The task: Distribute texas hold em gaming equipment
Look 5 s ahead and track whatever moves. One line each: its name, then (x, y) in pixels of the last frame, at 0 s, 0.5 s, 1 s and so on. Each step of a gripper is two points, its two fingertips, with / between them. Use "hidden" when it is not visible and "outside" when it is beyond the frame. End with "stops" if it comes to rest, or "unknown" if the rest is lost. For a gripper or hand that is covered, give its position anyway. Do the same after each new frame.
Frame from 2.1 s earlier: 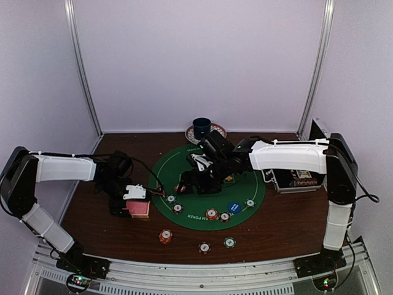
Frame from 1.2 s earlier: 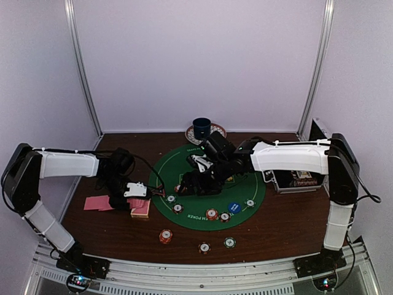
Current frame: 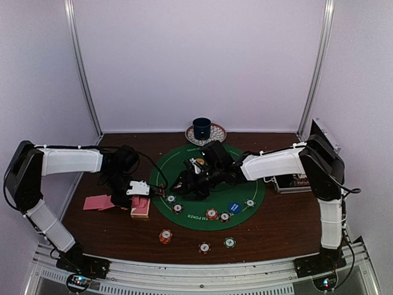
robot's left gripper: (131, 197)/(130, 208) (132, 196)/(131, 205) (135, 196)/(134, 205) (138, 196)/(137, 208) (139, 193)/(137, 211) (138, 189)/(135, 209) (132, 182)/(129, 203) (122, 186)/(120, 207) (123, 184)/(121, 206) (128, 187)/(124, 209) (131, 183)/(126, 206)
robot's right gripper: (171, 190)/(182, 197) (169, 189)/(180, 197) (160, 198)/(169, 205) (158, 197)/(166, 204) (159, 199)/(166, 205) (162, 199)/(168, 204) (165, 200)/(172, 204) (152, 173)/(161, 175) (153, 178)/(161, 178) (150, 173)/(157, 174) (150, 174)/(157, 175)

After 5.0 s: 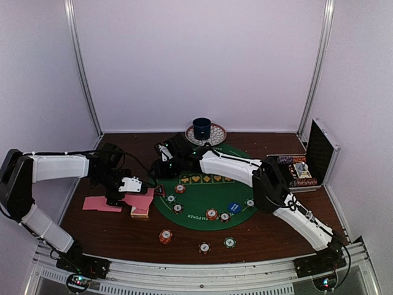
robot's left gripper: (131, 183)/(126, 205) (131, 186)/(126, 208) (131, 185)/(127, 207) (132, 185)/(128, 207) (133, 187)/(128, 209) (134, 187)/(129, 208) (134, 188)/(129, 209) (134, 188)/(128, 208) (135, 186)/(129, 207) (134, 187)/(129, 207) (136, 190)/(129, 210)
robot's right gripper: (150, 174)/(157, 175) (147, 178)/(153, 178) (145, 186)/(149, 186) (142, 188)/(146, 188) (140, 189)/(143, 189) stops

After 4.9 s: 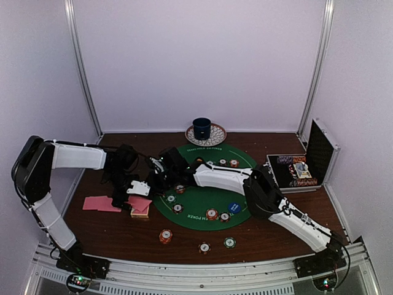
deck of red-backed cards: (138, 201) (138, 200) (138, 201) (138, 201) (138, 198) (138, 195) stops
robot's left gripper: (135, 190)/(129, 210) (136, 190)/(130, 210) (137, 188)/(130, 208) (137, 189)/(130, 209) (137, 191)/(129, 210) (135, 188)/(129, 208) (134, 186)/(128, 206) (133, 187)/(127, 207) (125, 167)/(121, 191) (124, 155)/(125, 177) (134, 158)/(139, 174)
robot's right gripper: (142, 189)/(142, 189) (141, 189)/(141, 189) (141, 188)/(141, 188) (141, 189)/(141, 189) (144, 190)/(144, 190) (144, 187)/(144, 187) (143, 187)/(143, 187) (143, 190)/(143, 190) (146, 187)/(153, 187) (149, 181)/(164, 186) (145, 189)/(156, 200)

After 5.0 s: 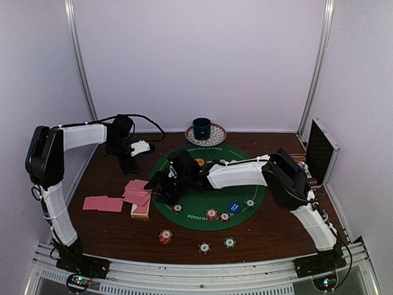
robot's left gripper: (134, 157)/(138, 173) (137, 160)/(143, 175) (139, 162)/(144, 177) (139, 162)/(145, 177) (139, 162)/(145, 177) (139, 163)/(144, 177) (138, 168)/(143, 180) (138, 173)/(141, 183) (138, 174)/(141, 183) (138, 175)/(141, 183) (128, 154)/(135, 169)
robot's right gripper: (145, 188)/(156, 199) (142, 193)/(151, 205) (138, 186)/(145, 201) (133, 194)/(140, 209) (135, 193)/(141, 209) (135, 191)/(141, 206) (137, 185)/(141, 197) (141, 180)/(143, 190) (143, 184)/(145, 190) (142, 186)/(143, 188) (143, 187)/(144, 189)

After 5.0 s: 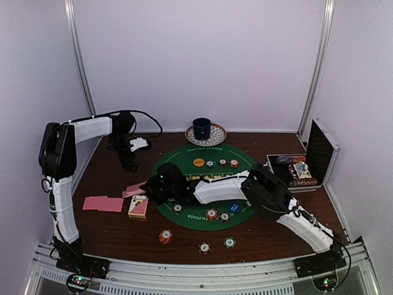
deck of red-backed cards: (136, 189) (144, 177) (140, 163) (142, 158) (141, 161) (140, 161) (140, 160) stops
robot's left gripper: (129, 156)/(136, 172) (120, 127)/(129, 143) (118, 132)/(128, 149) (132, 146)/(140, 167) (136, 148)/(143, 169) (137, 151)/(143, 172) (136, 153)/(142, 174) (136, 153)/(143, 174) (137, 153)/(141, 168) (138, 151)/(144, 170) (140, 151)/(146, 172)
robot's right gripper: (143, 187)/(143, 189) (149, 177)/(149, 179) (142, 160)/(143, 162) (145, 159)/(146, 161) (143, 162)/(144, 163) (142, 160)/(143, 161) stops

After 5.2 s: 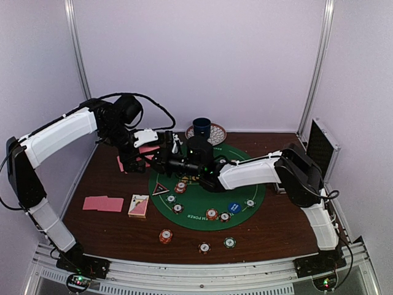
deck of red-backed cards: (139, 158) (141, 159) (142, 164) (142, 166) (143, 165) (144, 165) (145, 166) (146, 167) (145, 168) (144, 169) (154, 175)
robot's left gripper: (138, 150)/(144, 172) (139, 152)/(144, 169) (140, 160)/(145, 175) (143, 164)/(146, 178) (142, 164)/(146, 178) (143, 163)/(146, 177) (143, 163)/(146, 177) (146, 165)/(147, 180) (146, 167)/(146, 182) (147, 165)/(149, 187) (138, 149)/(143, 172)
robot's right gripper: (141, 157)/(142, 158) (143, 158)/(143, 160) (144, 165)/(145, 167) (144, 165)/(145, 168) (144, 165)/(145, 167) (146, 164)/(148, 171) (149, 163)/(151, 170) (152, 163)/(153, 170) (151, 166)/(151, 167) (152, 166)/(152, 167) (163, 170)/(164, 172)

